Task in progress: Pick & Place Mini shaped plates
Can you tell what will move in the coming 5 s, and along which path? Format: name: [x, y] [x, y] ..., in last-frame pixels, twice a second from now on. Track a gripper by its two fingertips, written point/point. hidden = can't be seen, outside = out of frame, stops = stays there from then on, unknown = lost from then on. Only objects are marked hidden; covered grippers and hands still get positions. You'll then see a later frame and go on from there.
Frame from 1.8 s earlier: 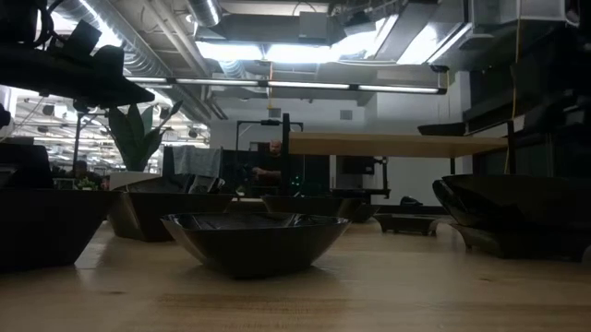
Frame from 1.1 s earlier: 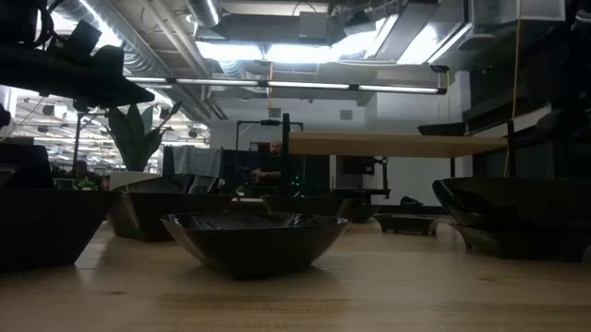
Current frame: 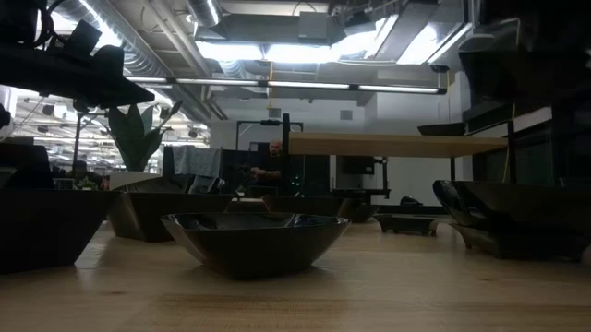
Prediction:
small black square dish: [508, 75] [440, 113] [451, 168] [441, 157] [433, 163] [425, 154] [413, 111] [410, 53] [426, 33] [445, 64] [448, 89]
robot's right gripper: [528, 89]/[528, 89] [464, 118]/[464, 118] [479, 177]/[479, 177] [453, 151]/[453, 151] [445, 166]/[445, 166] [438, 157]/[438, 157] [427, 120]/[427, 120] [434, 53]/[434, 53] [450, 37]/[450, 37] [470, 69]/[470, 69] [465, 104]/[465, 104]

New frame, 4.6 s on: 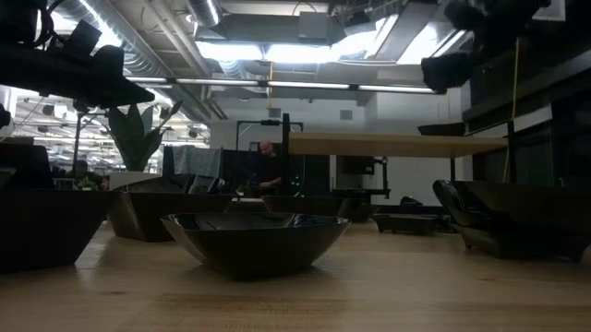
small black square dish: [449, 71] [447, 94] [446, 117] [442, 126] [440, 130] stops
robot's left gripper: [154, 98]/[154, 98] [154, 98]/[154, 98] [154, 98]/[154, 98] [154, 98]/[154, 98] [154, 98]/[154, 98] [154, 98]/[154, 98] [154, 98]/[154, 98] [154, 98]/[154, 98] [157, 81]/[158, 81] [160, 49]/[159, 48] [182, 80]/[181, 79]
robot's right gripper: [471, 78]/[471, 78] [466, 110]/[466, 110] [463, 115]/[466, 115] [459, 123]/[465, 124] [436, 122]/[447, 125] [421, 110]/[429, 116] [428, 96]/[430, 105] [414, 126]/[415, 131] [416, 135]/[412, 137] [451, 157]/[444, 158] [476, 176]/[469, 179]

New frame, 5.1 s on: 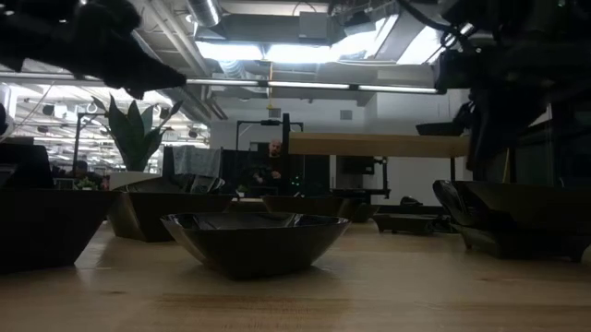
robot's left gripper: [190, 85]/[189, 84] [231, 90]/[231, 89] [273, 109]/[273, 108] [283, 115]/[284, 115] stops
robot's right gripper: [478, 181]/[469, 183] [477, 205]/[468, 204] [474, 206]/[466, 205] [473, 224]/[464, 221] [470, 236]/[462, 230] [469, 235]/[467, 234] [476, 238]/[475, 237] [482, 240]/[471, 236] [464, 226]/[454, 221] [467, 241]/[458, 235] [468, 238]/[458, 233]

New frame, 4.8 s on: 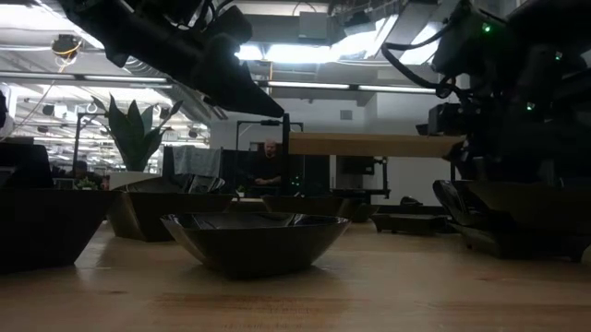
robot's right gripper: [469, 238]/[459, 233] [464, 236]/[455, 231] [456, 232]/[449, 228] [456, 232]/[452, 229] [455, 231]/[454, 231] [456, 232]/[455, 231] [457, 232]/[450, 228] [462, 224]/[454, 221] [459, 229]/[450, 225] [455, 228]/[447, 224] [454, 228]/[446, 224]

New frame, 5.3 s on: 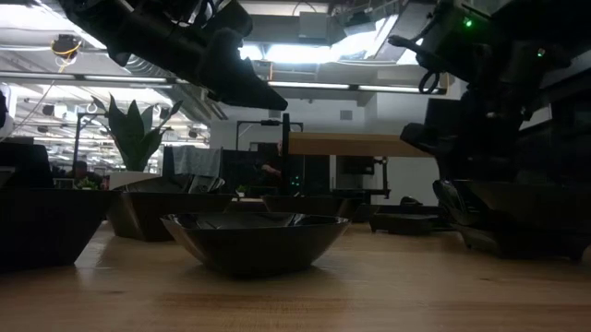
robot's left gripper: [287, 108]/[288, 107] [287, 108]/[288, 107] [288, 106]/[288, 106] [301, 108]/[301, 108] [367, 156]/[368, 158] [375, 176]/[377, 179] [378, 173]/[378, 173] [394, 199]/[394, 199] [390, 208]/[390, 208] [390, 213]/[390, 213] [394, 219]/[394, 219]
robot's right gripper: [447, 236]/[439, 232] [442, 233]/[441, 232] [437, 212]/[437, 212] [428, 178]/[428, 178] [458, 195]/[456, 195] [478, 219]/[477, 219] [463, 226]/[462, 226] [467, 228]/[466, 228] [448, 217]/[447, 217] [449, 232]/[443, 226] [443, 230]/[438, 225]

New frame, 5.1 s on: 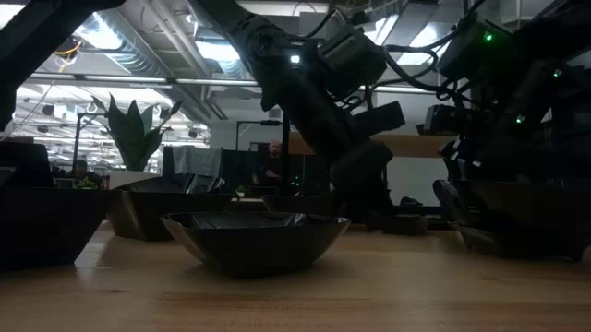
shallow black bowl: [308, 209] [273, 208] stops
robot's left gripper: [395, 222]/[396, 222] [395, 223]/[395, 223] [396, 224]/[396, 224] [396, 223]/[396, 223] [398, 222]/[398, 222] [403, 210]/[403, 210] [403, 203]/[403, 203] [420, 184]/[420, 184] [424, 179]/[424, 179] [371, 145]/[371, 145] [324, 95]/[324, 95]
robot's right gripper: [443, 230]/[438, 225] [442, 230]/[435, 224] [446, 241]/[438, 235] [443, 244]/[434, 239] [436, 238]/[427, 233] [436, 233]/[428, 229] [434, 221]/[426, 218] [414, 201]/[407, 198] [417, 195]/[408, 194] [416, 169]/[409, 168] [452, 164]/[441, 164]

